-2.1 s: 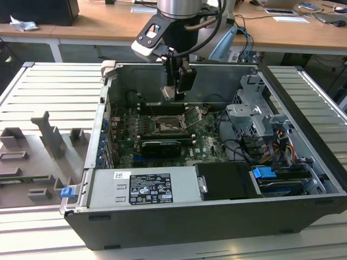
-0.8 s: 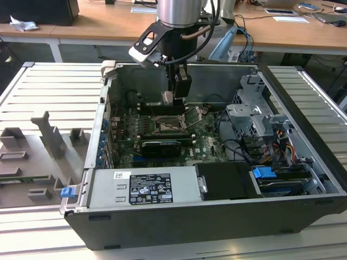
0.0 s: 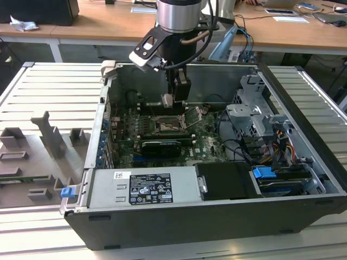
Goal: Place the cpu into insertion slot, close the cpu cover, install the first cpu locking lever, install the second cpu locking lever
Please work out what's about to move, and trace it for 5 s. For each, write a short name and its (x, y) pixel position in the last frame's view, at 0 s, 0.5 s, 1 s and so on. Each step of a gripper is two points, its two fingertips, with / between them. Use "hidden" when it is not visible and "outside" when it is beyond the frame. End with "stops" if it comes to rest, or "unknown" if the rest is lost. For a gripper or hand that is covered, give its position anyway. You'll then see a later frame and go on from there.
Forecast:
silver CPU chip: (171, 101) (171, 102) (171, 104) (171, 106) (171, 107) (171, 109) (171, 110) (171, 110) (170, 111) stops
gripper: (177, 109)/(173, 96) (177, 110)/(172, 98) (176, 111)/(172, 99) (176, 113)/(172, 101) (176, 115)/(172, 103) (176, 117)/(172, 105) (176, 118)/(172, 106) (175, 119)/(172, 107) (174, 120)/(171, 108) stops

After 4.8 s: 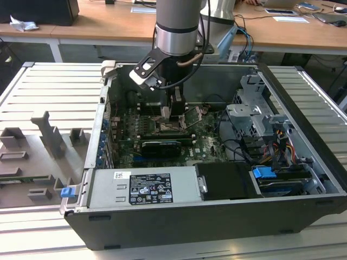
silver CPU chip: (170, 113) (170, 114) (170, 115) (170, 116) (171, 117) (171, 118) (171, 118) (170, 119) stops
gripper: (174, 121)/(171, 109) (173, 124)/(171, 112) (174, 124)/(171, 112) (174, 124)/(172, 112) (174, 125)/(172, 113) (174, 125)/(172, 114) (174, 126)/(173, 114) (174, 125)/(172, 114) (174, 126)/(172, 114) (172, 128)/(171, 117) (172, 129)/(170, 118)

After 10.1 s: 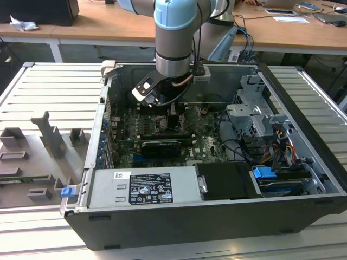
gripper: (171, 130)/(169, 117) (170, 126)/(170, 119) (170, 122)/(170, 122) (170, 121)/(170, 121) (170, 121)/(170, 120) (170, 120)/(170, 120) (170, 119)/(170, 119) (170, 119)/(170, 119) (170, 118)/(170, 117) (170, 116)/(170, 116) (171, 113)/(171, 113)

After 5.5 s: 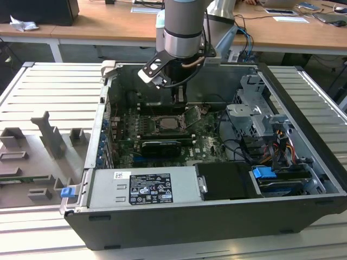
gripper: (177, 112)/(177, 112) (179, 111)/(179, 111) (179, 109)/(179, 109) (181, 109)/(181, 109) (184, 109)/(184, 109) (191, 109)/(191, 108) (194, 108)/(194, 108) (195, 108)/(195, 108) (198, 108)/(198, 108) (202, 108)/(202, 108) (204, 110)/(204, 110)

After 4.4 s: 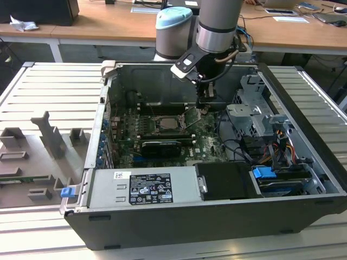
gripper: (201, 108)/(201, 108) (203, 109)/(203, 109) (206, 111)/(206, 111) (207, 112)/(207, 112) (206, 114)/(206, 113) (204, 114)/(204, 114) (201, 114)/(201, 114) (199, 114)/(199, 114) (198, 114)/(197, 114) (196, 114)/(196, 114) (195, 114)/(195, 114)

